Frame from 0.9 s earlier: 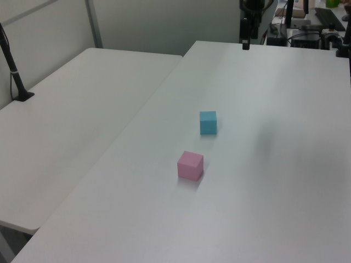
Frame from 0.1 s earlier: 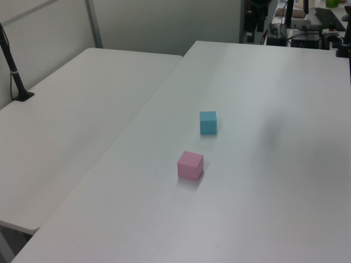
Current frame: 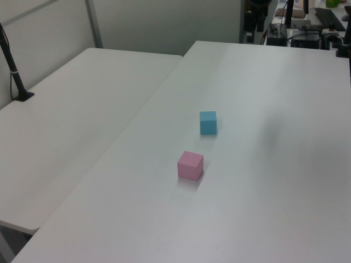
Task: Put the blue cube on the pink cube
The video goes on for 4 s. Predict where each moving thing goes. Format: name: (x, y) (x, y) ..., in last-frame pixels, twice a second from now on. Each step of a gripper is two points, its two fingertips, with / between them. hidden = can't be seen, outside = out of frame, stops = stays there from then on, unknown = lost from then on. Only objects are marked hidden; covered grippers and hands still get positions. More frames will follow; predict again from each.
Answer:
blue cube: (208, 123) (208, 123) (208, 123) (207, 123) (200, 124) (195, 133) (190, 151) (188, 154) (188, 154)
gripper: (260, 32)/(251, 42) (245, 51)/(238, 62) (225, 95)/(221, 108) (213, 117)/(210, 131) (207, 120)/(203, 129) (200, 131)/(193, 141) (195, 147)/(187, 157) (193, 142)/(180, 158) (217, 76)/(209, 90)

